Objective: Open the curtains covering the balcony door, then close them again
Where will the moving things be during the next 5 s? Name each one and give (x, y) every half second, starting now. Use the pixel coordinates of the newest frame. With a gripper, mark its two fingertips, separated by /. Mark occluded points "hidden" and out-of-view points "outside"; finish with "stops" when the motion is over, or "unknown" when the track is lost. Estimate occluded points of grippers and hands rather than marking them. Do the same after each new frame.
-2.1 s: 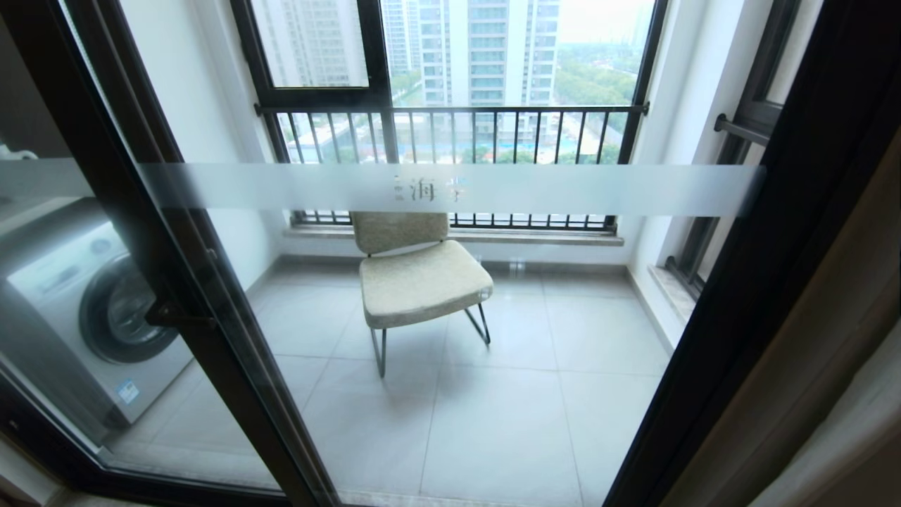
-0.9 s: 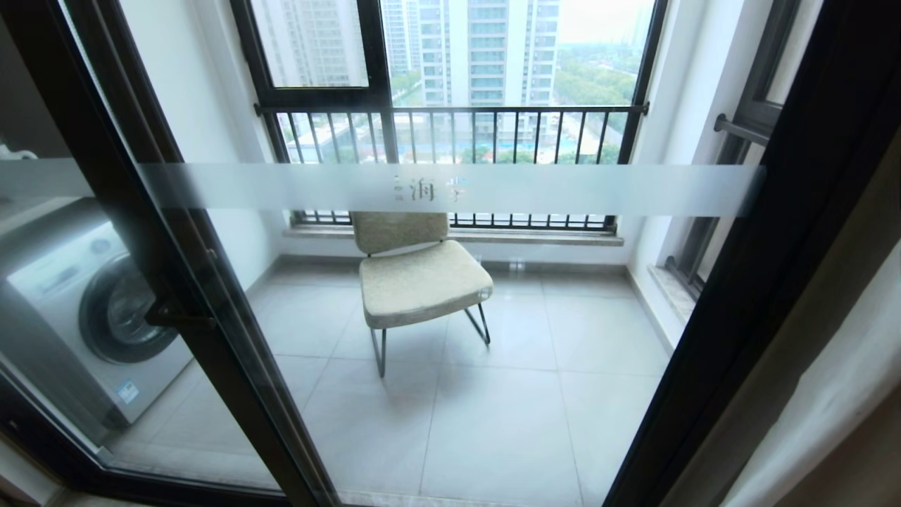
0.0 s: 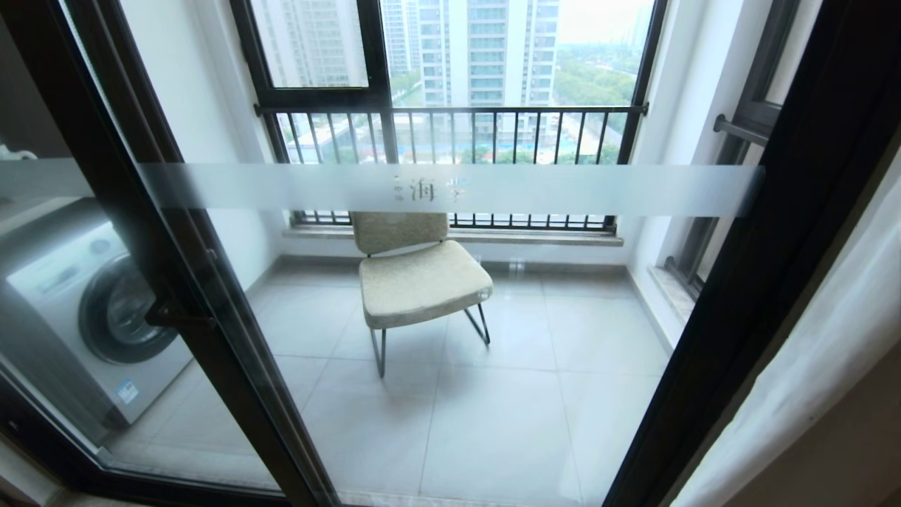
sheer white curtain: (819, 366) (810, 352) (814, 359) (820, 367) (824, 373) (823, 373) (818, 364) (809, 346) (802, 318) (797, 301) (790, 292)
sheer white curtain: hidden hidden hidden hidden hidden hidden hidden (13, 490) (21, 477) (28, 468) (35, 461)

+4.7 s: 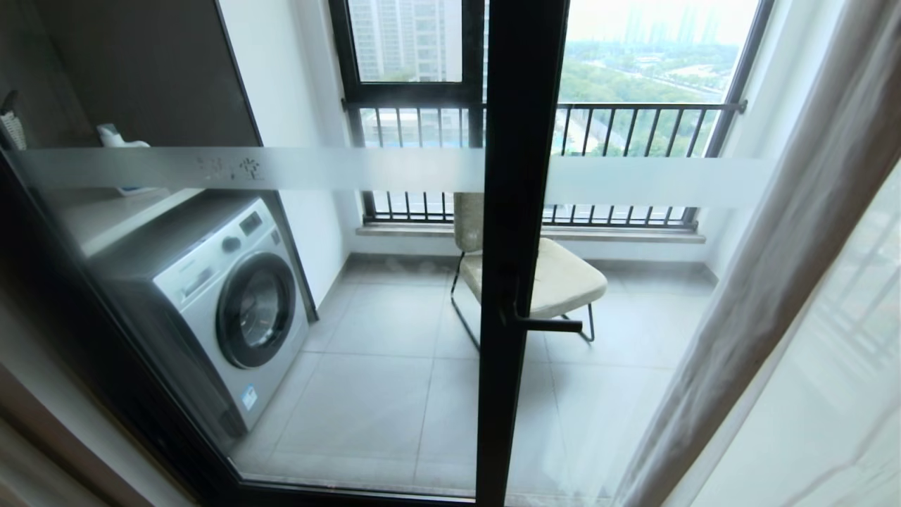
sheer white curtain: (794, 296) (786, 289) (779, 284) (773, 279) (763, 275) (734, 267) (706, 261) (700, 266) (729, 272) (753, 272) (765, 271)
sheer white curtain: (31, 465) (39, 457) (44, 450) (49, 443) (54, 437) stops
right gripper: outside outside outside outside outside outside (557, 27)/(564, 4) (559, 40)/(566, 10) (657, 39)/(665, 10) (719, 39)/(727, 10) (758, 33)/(766, 8)

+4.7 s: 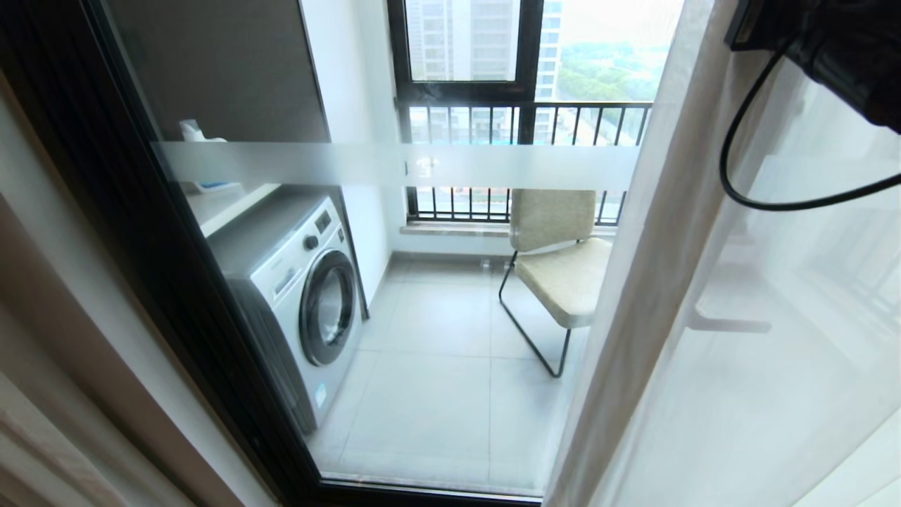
sheer white curtain: (760, 270) (768, 272) (770, 271) (771, 269) (771, 268) (758, 268) (742, 268) (740, 268) (745, 270) stops
right gripper: (728, 41)/(736, 11) (784, 27)/(791, 4) outside outside outside outside outside outside outside outside outside

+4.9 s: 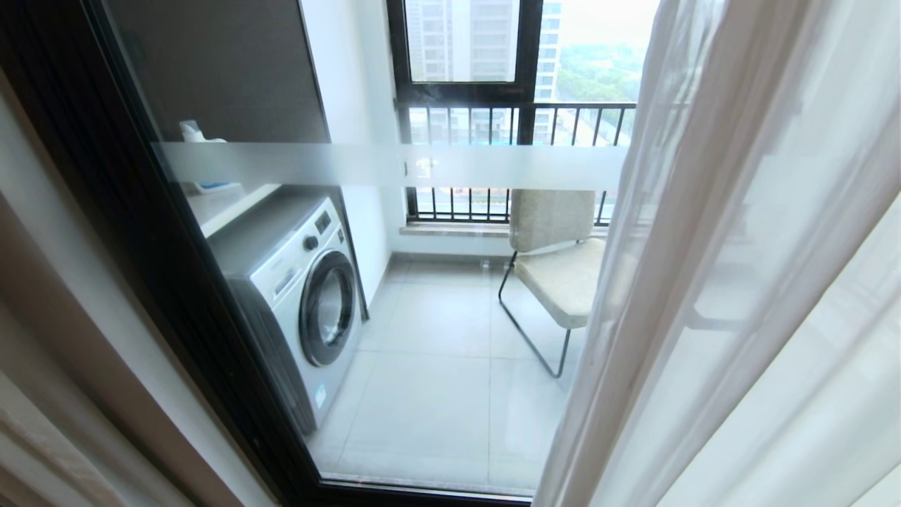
sheer white curtain: (752, 269) (751, 269) (751, 270) (751, 271) (768, 274) (800, 292) (825, 367) (835, 405) (838, 415) stops
sheer white curtain: (54, 437) (54, 437) (54, 437) (54, 436) (60, 428) (72, 406) (86, 373) (93, 345) (96, 335) stops

